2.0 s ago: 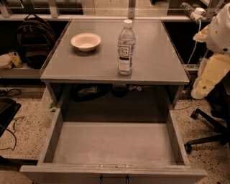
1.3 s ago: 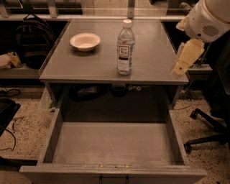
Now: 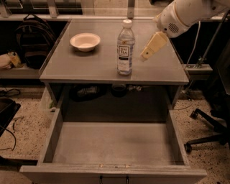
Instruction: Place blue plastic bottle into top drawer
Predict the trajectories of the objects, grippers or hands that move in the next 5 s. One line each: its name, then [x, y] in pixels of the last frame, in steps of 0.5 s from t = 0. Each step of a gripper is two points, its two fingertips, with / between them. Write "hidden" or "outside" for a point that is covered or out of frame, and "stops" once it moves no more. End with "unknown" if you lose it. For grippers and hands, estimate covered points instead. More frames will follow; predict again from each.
clear blue plastic bottle: [126, 49] [126, 49] [126, 49] [126, 49] [126, 49] [126, 48] [127, 47] [130, 45] [134, 42] [135, 50] [136, 60]
robot gripper: [142, 59]/[153, 20] [132, 58]/[146, 21] [127, 58]/[141, 23] [122, 59]/[136, 26] [119, 56]/[130, 31] [119, 53]/[124, 36] [120, 51]/[125, 37] [123, 50]/[128, 35] [127, 47]/[133, 32] [127, 55]/[134, 39] [128, 64]/[134, 49]

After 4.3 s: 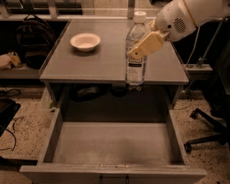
clear blue plastic bottle: [137, 51] [135, 55] [136, 76] [133, 98] [127, 115] [127, 116] [127, 117] [126, 120] [124, 123] [123, 125] [121, 126]
robot gripper: [128, 55]/[135, 39] [127, 59]/[133, 44] [128, 81]/[134, 66] [127, 104]/[131, 89] [121, 122]/[126, 107] [121, 123]/[126, 108] [122, 124]/[126, 109] [120, 127]/[124, 112] [119, 130]/[123, 115] [118, 132]/[121, 117] [117, 133]/[120, 119]

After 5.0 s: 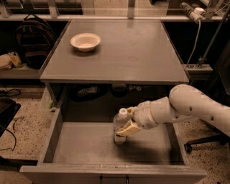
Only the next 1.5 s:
robot gripper: [117, 133]/[120, 119] [117, 133]/[120, 118] [119, 139]/[121, 109] [121, 147]/[123, 101]

